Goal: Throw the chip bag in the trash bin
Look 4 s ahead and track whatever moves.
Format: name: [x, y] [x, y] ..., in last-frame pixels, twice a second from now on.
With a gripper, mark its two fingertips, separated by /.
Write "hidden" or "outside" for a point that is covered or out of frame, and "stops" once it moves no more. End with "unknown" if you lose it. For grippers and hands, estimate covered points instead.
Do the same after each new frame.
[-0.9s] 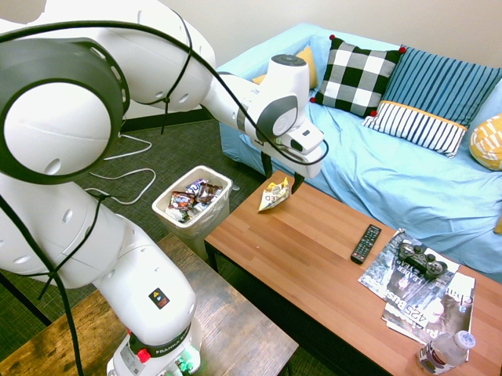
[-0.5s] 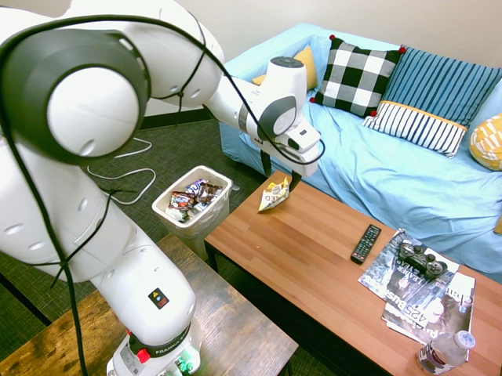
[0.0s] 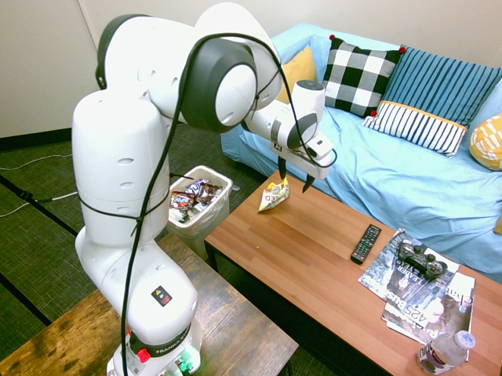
yellow and white chip bag: [275, 195] [275, 195] [275, 195] [275, 195] [278, 198] [253, 193] [223, 188] [195, 183] [204, 192]
gripper: [304, 189]/[285, 177] [297, 190]/[280, 179] [291, 196]/[274, 185] [287, 198]/[270, 186] [285, 198]/[275, 190] [281, 185]/[278, 183] [232, 166]/[232, 166] [196, 172]/[196, 172] [201, 172]/[197, 171]

